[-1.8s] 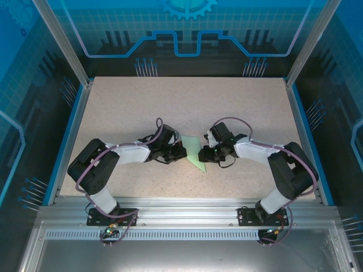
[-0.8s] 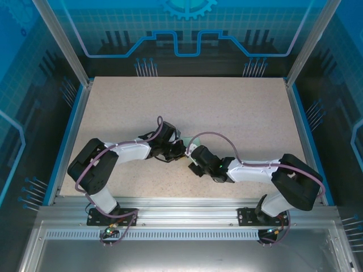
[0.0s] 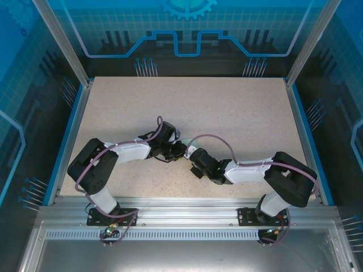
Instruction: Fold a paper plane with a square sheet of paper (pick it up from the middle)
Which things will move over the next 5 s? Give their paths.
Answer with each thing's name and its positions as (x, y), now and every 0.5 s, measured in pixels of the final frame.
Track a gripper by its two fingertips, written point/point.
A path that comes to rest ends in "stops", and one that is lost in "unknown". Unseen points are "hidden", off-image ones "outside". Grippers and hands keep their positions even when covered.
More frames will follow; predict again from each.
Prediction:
light green folded paper: (193, 151) (195, 151) (197, 150) (197, 150) (198, 150) (198, 150) (200, 150) stops
robot's left gripper: (186, 156)/(188, 155) (181, 152)/(188, 148) (183, 151)/(189, 147) (190, 150)/(196, 147) (194, 149)/(200, 146) stops
robot's right gripper: (196, 161)/(196, 161) (197, 162)/(197, 162) (200, 158)/(201, 158) (201, 159)/(201, 159) (199, 158)/(199, 158) (199, 157)/(200, 157) (200, 157)/(201, 158) (201, 156)/(206, 157) (202, 158)/(208, 159) (202, 158)/(208, 158) (201, 161)/(206, 160)

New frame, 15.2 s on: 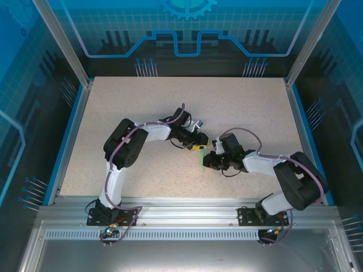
robot's right gripper: (202, 163)/(204, 164) (201, 163)/(202, 163) (199, 165)/(201, 165) (202, 165)/(204, 166) (198, 163)/(201, 164) (199, 167)/(201, 168) (201, 170)/(203, 171) (203, 170)/(205, 170) (197, 163)/(199, 164) (200, 171)/(202, 171) (207, 168)/(210, 169)

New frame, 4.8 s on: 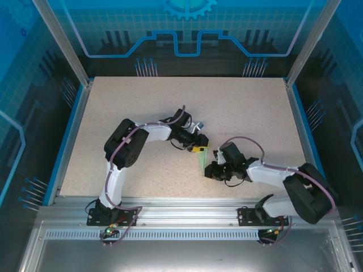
robot's left gripper: (203, 150)/(209, 148) (203, 150)/(209, 146) (203, 150)/(209, 146) (203, 147)/(209, 144) (200, 143)/(206, 140) (200, 147)/(206, 144) (197, 140)/(203, 138) (192, 129)/(198, 126) (200, 142)/(206, 140) (200, 149)/(206, 147) (201, 149)/(206, 147)
robot's right gripper: (204, 174)/(207, 175) (205, 163)/(209, 164) (202, 159)/(206, 160) (204, 160)/(205, 160) (204, 160)/(204, 160) (204, 160)/(204, 160) (204, 160)/(204, 161) (204, 161)/(204, 161) (203, 161)/(204, 161) (203, 160)/(205, 161) (199, 156)/(200, 156)

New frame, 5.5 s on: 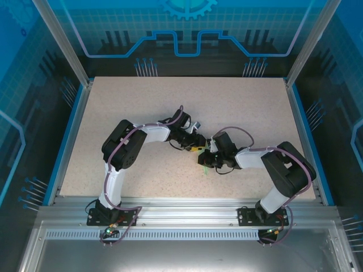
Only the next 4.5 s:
light green folded paper: (204, 152) (206, 156) (208, 160) (208, 159) stops
robot's left gripper: (201, 149)/(206, 147) (201, 149)/(206, 148) (200, 149)/(206, 147) (208, 150)/(212, 149) (207, 156)/(211, 155) (206, 156)/(210, 155) (206, 156)/(210, 154) (204, 152)/(212, 150) (194, 151)/(204, 149) (196, 155)/(204, 153)
robot's right gripper: (198, 162)/(199, 162) (202, 171)/(204, 171) (206, 176)/(207, 176) (205, 173)/(206, 174) (205, 172)/(206, 173) (208, 179)/(210, 179) (211, 183)/(213, 183) (219, 173)/(223, 174) (219, 166)/(225, 168) (215, 163)/(222, 166)

